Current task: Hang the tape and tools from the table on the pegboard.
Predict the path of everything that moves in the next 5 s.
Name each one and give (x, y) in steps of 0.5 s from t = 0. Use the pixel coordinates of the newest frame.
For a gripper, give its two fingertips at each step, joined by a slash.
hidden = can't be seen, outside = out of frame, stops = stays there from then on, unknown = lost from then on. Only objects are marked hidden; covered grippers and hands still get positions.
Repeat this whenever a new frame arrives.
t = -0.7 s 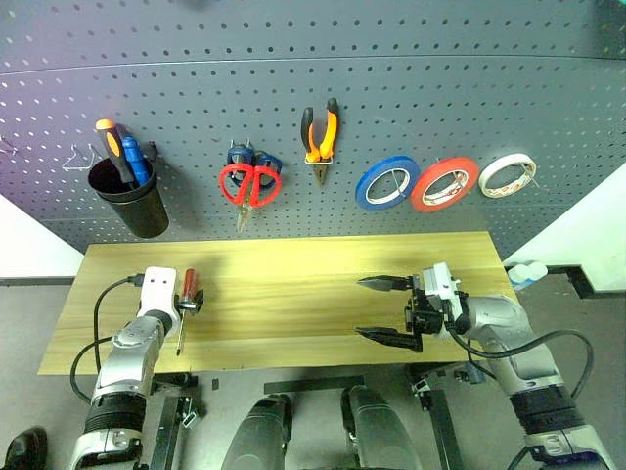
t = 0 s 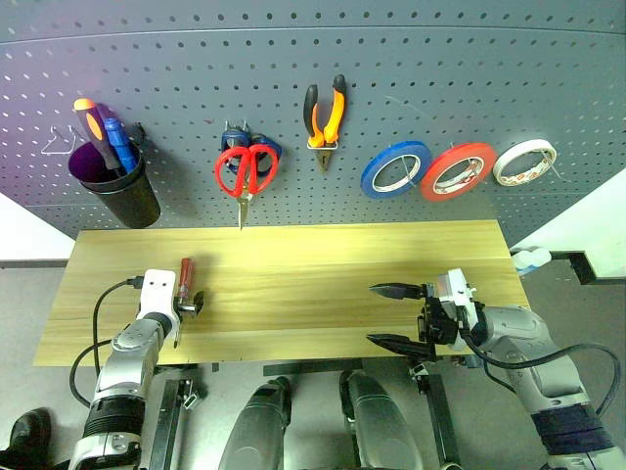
red-handled screwdriver: (183, 289) (181, 292) (180, 296) (172, 285) (163, 265) (155, 232) (117, 154) (81, 68) (108, 76) (127, 118) (118, 143)
left gripper: (158, 293)/(202, 292) (166, 290)/(194, 290) (175, 288)/(187, 288) (168, 279)/(181, 278) (158, 258)/(174, 258) (148, 227)/(168, 227) (108, 148)/(133, 154) (70, 65)/(101, 72) (97, 75)/(124, 81) (118, 117)/(141, 122) (111, 141)/(133, 144)
right gripper: (366, 337)/(369, 288) (368, 332)/(372, 284) (370, 328)/(375, 280) (376, 330)/(375, 282) (372, 321)/(367, 273) (374, 295)/(367, 252) (375, 271)/(372, 230) (379, 259)/(378, 224) (385, 259)/(383, 223) (386, 266)/(384, 230) (385, 269)/(384, 233)

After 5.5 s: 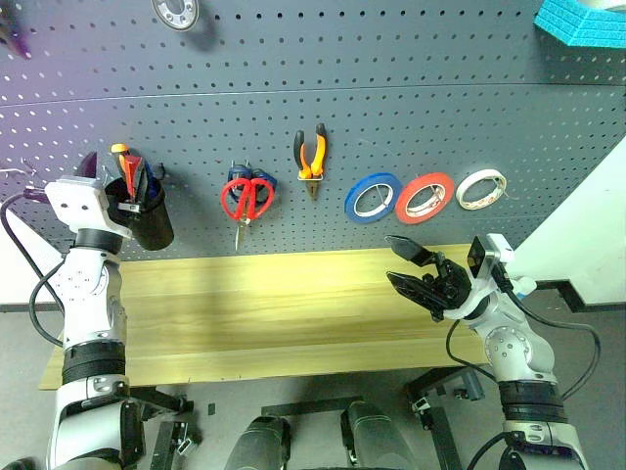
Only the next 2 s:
red-handled screwdriver: (132, 182) (159, 183) (160, 185) (164, 186) (165, 188)
left gripper: (95, 152)/(143, 158) (92, 121)/(154, 132) (208, 182)/(252, 205) (216, 250)/(252, 265) (195, 284)/(232, 293)
right gripper: (386, 273)/(385, 236) (386, 273)/(385, 238) (379, 272)/(382, 236) (371, 284)/(392, 262) (398, 288)/(435, 281)

